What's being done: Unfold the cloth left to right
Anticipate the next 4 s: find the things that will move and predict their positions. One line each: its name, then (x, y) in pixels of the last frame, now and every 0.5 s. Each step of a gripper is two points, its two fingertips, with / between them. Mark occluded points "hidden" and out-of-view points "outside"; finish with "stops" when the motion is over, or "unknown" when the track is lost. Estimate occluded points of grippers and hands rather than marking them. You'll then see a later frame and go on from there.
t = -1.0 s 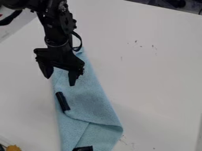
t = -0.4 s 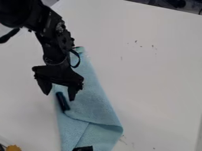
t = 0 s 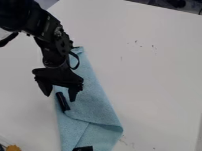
light blue cloth: (83, 105) (83, 105) (83, 105) (81, 104) (82, 102) (83, 99) (85, 98) (88, 98) (89, 98)
black robot gripper: (48, 96)/(72, 102) (50, 98)/(71, 103) (56, 100)/(63, 101) (62, 91)/(67, 93) (81, 77)/(86, 78) (100, 72)/(104, 73) (110, 73)/(114, 74) (116, 74)/(123, 75) (122, 76)/(139, 76)

